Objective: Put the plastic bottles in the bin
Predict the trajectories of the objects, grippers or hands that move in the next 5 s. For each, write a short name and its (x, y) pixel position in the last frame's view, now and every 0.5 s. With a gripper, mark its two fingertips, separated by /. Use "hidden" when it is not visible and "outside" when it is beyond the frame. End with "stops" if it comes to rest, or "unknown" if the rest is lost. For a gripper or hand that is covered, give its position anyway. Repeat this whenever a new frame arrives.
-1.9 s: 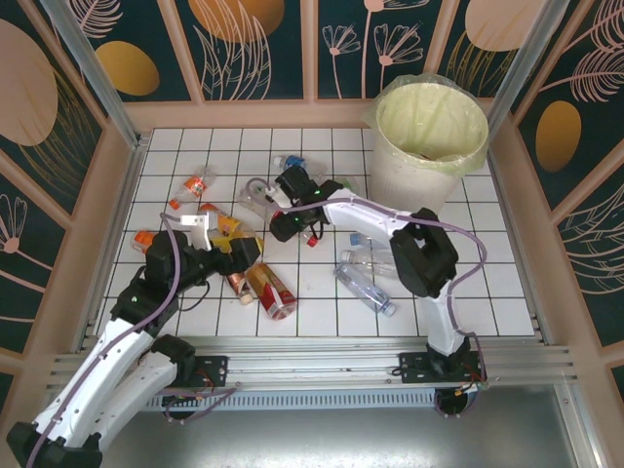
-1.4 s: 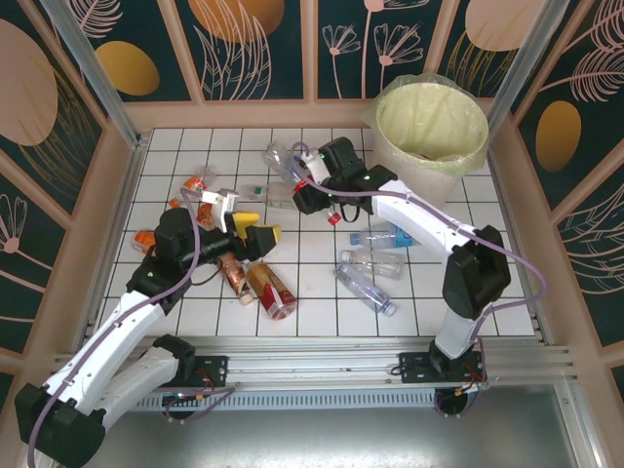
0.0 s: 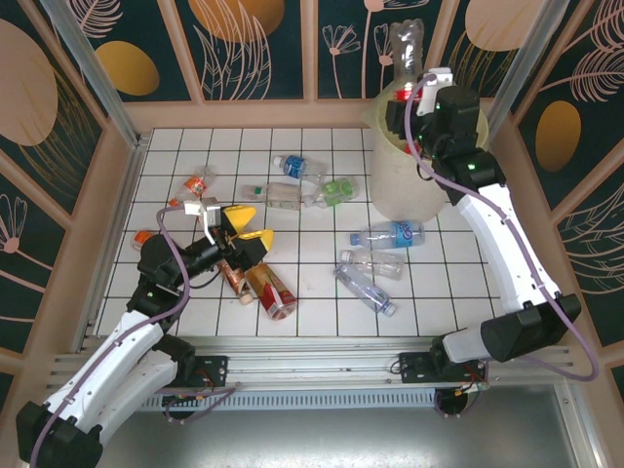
clear bottle with red label: (408, 85) (435, 87) (435, 106) (432, 126) (430, 139) (429, 142) stops
robot's left gripper: (256, 210)/(271, 230) (258, 211)/(273, 232) (263, 216)/(277, 236) (265, 218)/(278, 239) (265, 218)/(278, 239) (265, 218)/(279, 239) (258, 213)/(273, 235) (244, 216)/(265, 236) (252, 245)/(268, 261) (262, 255)/(275, 269) (263, 255)/(276, 267)
robot's right gripper: (394, 104)/(420, 103) (421, 100)/(445, 103) (418, 119)/(440, 122) (416, 138)/(436, 143) (411, 139)/(434, 146) (414, 131)/(437, 140) (428, 110)/(452, 118) (374, 131)/(399, 129) (336, 216)/(359, 212) (346, 263)/(369, 262) (353, 287)/(378, 285)

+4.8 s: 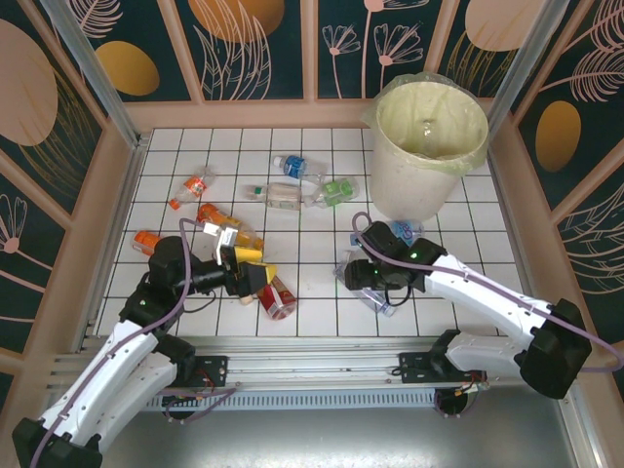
slim bluish clear bottle: (365, 289) (364, 290) (363, 292) (363, 294) (364, 294) (364, 294) (356, 273) (342, 233) (355, 176) (377, 125) (407, 110)
robot's left gripper: (262, 254)/(275, 267) (263, 254)/(275, 265) (263, 247)/(277, 254) (274, 250)/(289, 259) (287, 268)/(303, 278) (288, 275)/(306, 285) (288, 271)/(306, 282) (298, 231)/(318, 248) (297, 215)/(320, 238) (290, 214)/(313, 239) (294, 217)/(316, 244)
robot's right gripper: (352, 280)/(377, 279) (357, 293)/(382, 290) (357, 298)/(382, 295) (356, 301)/(380, 299) (355, 304)/(377, 302) (356, 302)/(373, 301) (347, 287)/(364, 285) (331, 246)/(348, 244) (340, 180)/(358, 178) (368, 127)/(387, 126) (418, 92)/(437, 95)

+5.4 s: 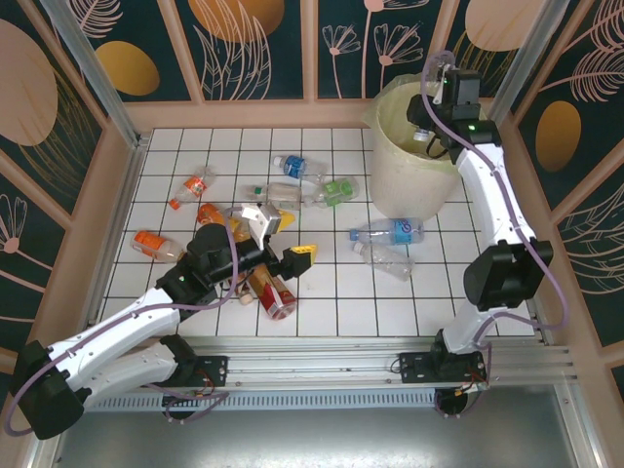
slim bluish clear bottle: (432, 97) (423, 124) (411, 144) (408, 146) (405, 147) stops
robot's left gripper: (295, 219)/(316, 246) (295, 220)/(316, 247) (295, 221)/(317, 248) (295, 222)/(316, 249) (295, 222)/(316, 249) (294, 222)/(316, 249) (280, 222)/(304, 247) (295, 244)/(311, 272) stops
robot's right gripper: (416, 106)/(433, 110) (407, 127)/(423, 131) (402, 143)/(416, 149) (397, 152)/(411, 159) (394, 147)/(414, 156) (411, 115)/(434, 124) (384, 128)/(409, 129) (370, 224)/(397, 226) (370, 254)/(400, 256) (369, 258)/(398, 259) (363, 271)/(392, 269)

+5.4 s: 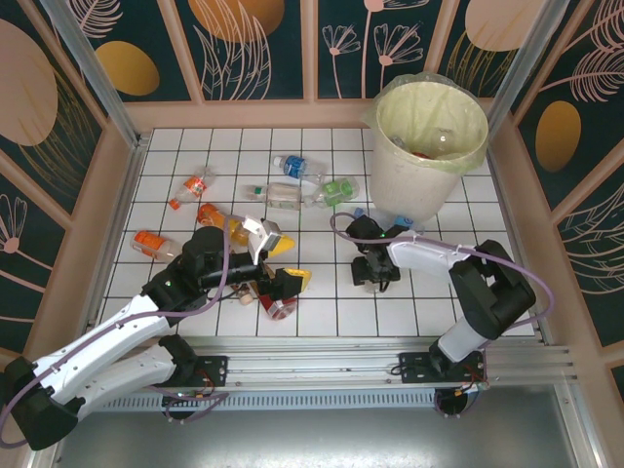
clear bottle with white cap: (371, 263) (346, 232) (348, 185) (389, 115) (421, 85) (429, 114) (420, 134) (414, 140) (409, 143) stops
robot's left gripper: (295, 245)/(310, 273) (294, 243)/(310, 272) (265, 219)/(289, 247) (260, 216)/(286, 239) (261, 218)/(287, 241) (271, 223)/(296, 247) (271, 224)/(296, 248) (272, 224)/(296, 248) (273, 225)/(297, 250) (278, 229)/(300, 256) (278, 229)/(300, 256)
robot's right gripper: (362, 278)/(385, 275) (341, 269)/(360, 263) (312, 204)/(331, 197) (356, 117)/(379, 113) (412, 91)/(435, 94) (415, 131)/(436, 136) (409, 140)/(435, 147) (413, 121)/(441, 128) (372, 143)/(404, 136) (362, 201)/(391, 190) (371, 218)/(399, 208)

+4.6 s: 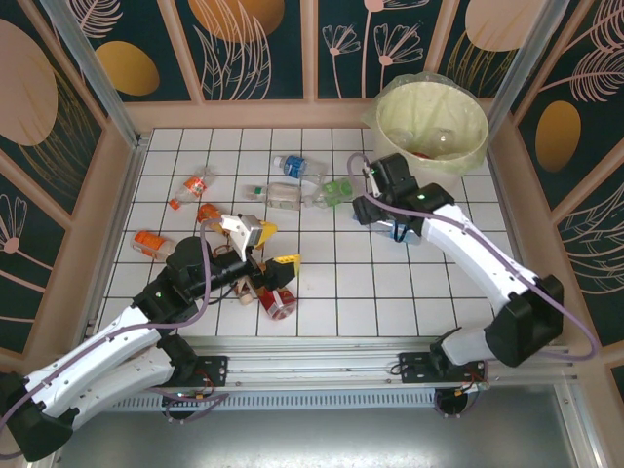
water bottle with blue cap and light blue label: (389, 225) (389, 226) (389, 226) (389, 222) (380, 221) (365, 202) (350, 183) (358, 137) (407, 91) (434, 85) (431, 109)
robot's right gripper: (364, 207)/(392, 197) (372, 221)/(400, 212) (374, 232)/(400, 222) (376, 226)/(402, 215) (372, 231)/(396, 219) (367, 232)/(384, 224) (340, 206)/(360, 197) (345, 145)/(368, 137) (393, 95)/(418, 94) (423, 93)/(446, 97) (421, 124)/(444, 129)

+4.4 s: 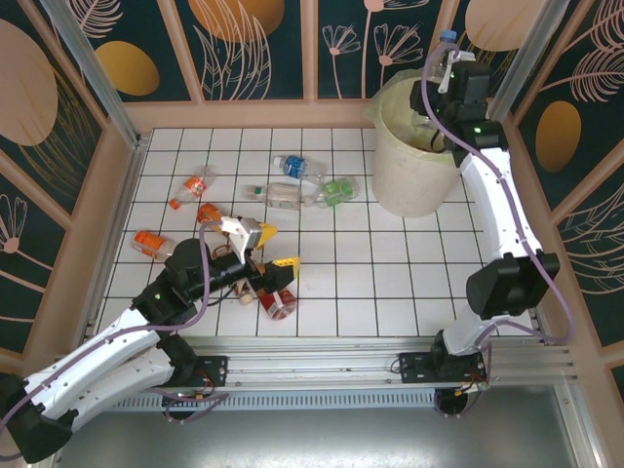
water bottle with blue cap and light blue label: (435, 80) (432, 104) (429, 128) hidden hidden (426, 140) stops
amber bottle with red and gold label: (268, 287) (268, 287) (268, 287) (268, 287) (268, 287) (268, 287) (268, 288) (267, 288) (271, 283) (294, 250) (328, 200)
brown bottle with cream cap: (233, 274) (233, 274) (233, 274) (233, 274) (233, 274) (232, 274) (229, 276) (225, 277) (220, 279) stops
robot's left gripper: (278, 231)/(299, 258) (277, 231)/(299, 258) (276, 230)/(299, 257) (272, 228)/(296, 253) (244, 229)/(273, 252) (240, 242)/(268, 264) (239, 250)/(264, 270) (236, 250)/(260, 272) (239, 251)/(263, 272) (244, 250)/(268, 270) (278, 230)/(303, 251)
robot's right gripper: (420, 88)/(444, 92) (422, 119)/(444, 125) (420, 115)/(448, 123) (420, 102)/(449, 109) (354, 153)/(383, 148) (286, 253)/(312, 239) (268, 290)/(293, 275) (255, 305)/(278, 288) (261, 299)/(283, 283) (302, 283)/(322, 273) (327, 244)/(348, 238)

